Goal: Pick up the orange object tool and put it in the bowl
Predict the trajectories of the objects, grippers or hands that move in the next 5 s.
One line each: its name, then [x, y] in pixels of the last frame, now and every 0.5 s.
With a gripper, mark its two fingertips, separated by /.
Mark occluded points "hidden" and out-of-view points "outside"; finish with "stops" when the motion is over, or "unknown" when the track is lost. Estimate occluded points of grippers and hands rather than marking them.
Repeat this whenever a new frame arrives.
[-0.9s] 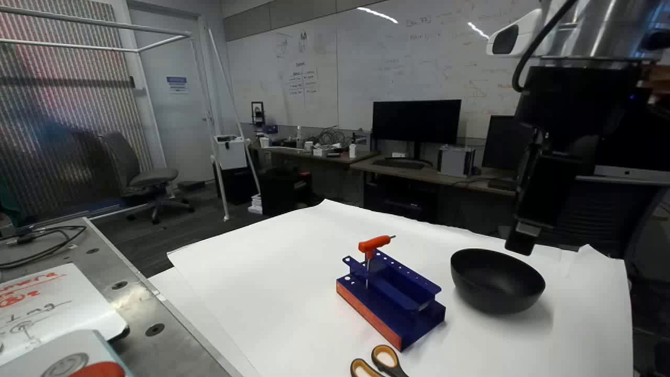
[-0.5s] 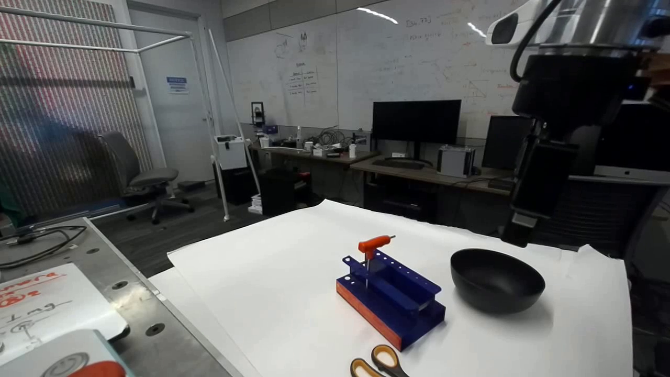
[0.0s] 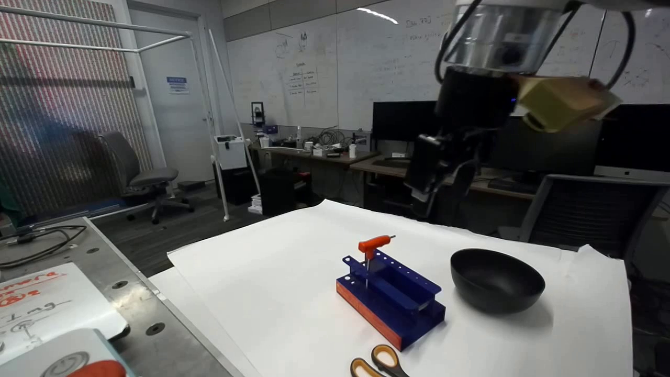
orange T-handle hex key: [374, 252] [374, 252] [374, 252] [373, 252] [367, 250] [388, 189] [448, 175] [472, 212] [470, 240] [475, 253] [483, 256]
gripper: [456, 192]/[420, 212] [406, 207]/[361, 218] [402, 234]/[356, 241] [389, 250]/[359, 252] [373, 254]/[363, 255] [378, 184]/[367, 184] [464, 160]/[452, 164] [474, 208]/[464, 212] [474, 239]/[465, 243] [485, 239]/[460, 249] [461, 224]/[420, 230]

